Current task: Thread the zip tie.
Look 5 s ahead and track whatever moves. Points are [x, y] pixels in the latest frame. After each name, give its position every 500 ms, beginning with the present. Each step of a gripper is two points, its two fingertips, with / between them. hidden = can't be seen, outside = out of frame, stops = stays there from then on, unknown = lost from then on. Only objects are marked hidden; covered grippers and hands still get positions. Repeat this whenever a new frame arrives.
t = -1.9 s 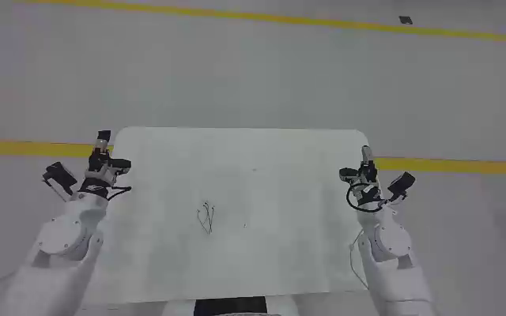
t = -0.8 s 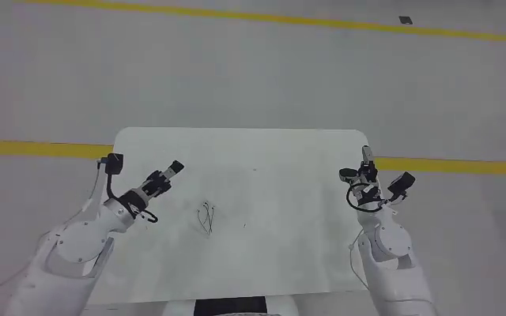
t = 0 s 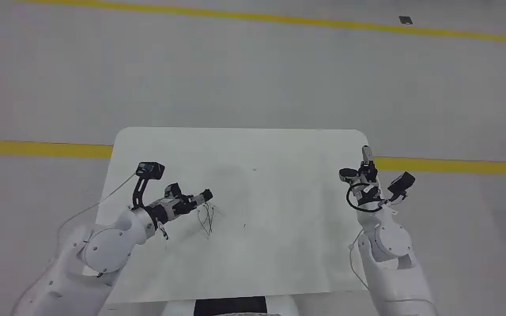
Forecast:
left gripper: [210, 194]/[195, 204] [222, 209]/[207, 216] [225, 216]/[212, 220] [225, 228]/[215, 230] [221, 224]/[212, 227] [220, 226]/[211, 229] [220, 226]/[210, 227] [222, 226]/[212, 227] [225, 223]/[214, 225] [222, 222]/[212, 223] [217, 222]/[209, 222]

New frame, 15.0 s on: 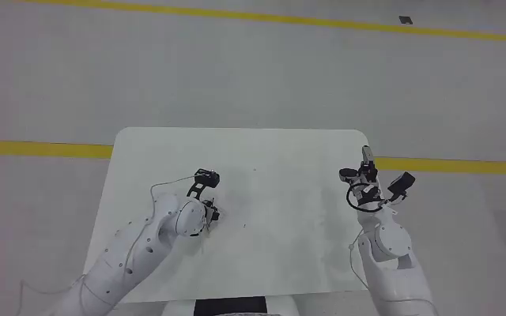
black zip tie: [211, 215] [211, 215] [211, 217] [213, 225] [212, 234] [212, 234] [213, 229] [211, 225] [211, 221] [208, 220] [205, 220]
left gripper: [218, 216]/[214, 215] [218, 216]/[214, 215] [217, 217]/[214, 217] [215, 224]/[213, 225] [214, 232]/[213, 233] [214, 232]/[213, 233] [215, 228]/[213, 228] [213, 224]/[212, 225] [213, 220]/[212, 221] [210, 218]/[209, 220] [206, 219]/[206, 220]

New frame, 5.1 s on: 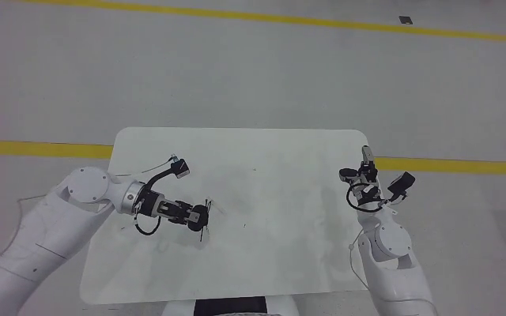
right gripper: [365, 146]/[341, 174] [301, 142]/[292, 169] [265, 141]/[263, 165] [247, 160]/[247, 178] [242, 164]/[239, 182] [237, 167]/[231, 186] [230, 174]/[225, 192] [218, 187]/[217, 198] [215, 193]/[215, 199] stops

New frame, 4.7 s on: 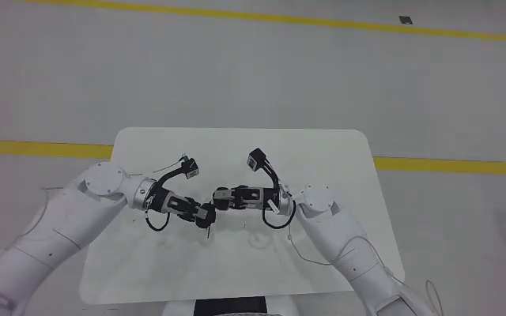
black zip tie: [211, 218] [211, 218] [212, 216] [218, 203] [227, 182] [232, 167] [235, 159] [230, 159] [228, 162] [226, 166] [224, 168]
left gripper: [214, 216]/[213, 217] [214, 216]/[213, 217] [215, 216]/[213, 218] [214, 214]/[211, 219] [213, 203]/[210, 213] [220, 178]/[218, 193] [220, 165]/[222, 184] [222, 157]/[225, 177] stops
right gripper: [213, 195]/[213, 198] [213, 197]/[213, 199] [214, 196]/[214, 198] [224, 184]/[224, 187] [236, 166]/[236, 169] [244, 154]/[242, 157] [249, 146]/[247, 150] [244, 149]/[243, 152] [241, 152]/[239, 155] [238, 156]/[237, 159] [236, 159]/[235, 162]

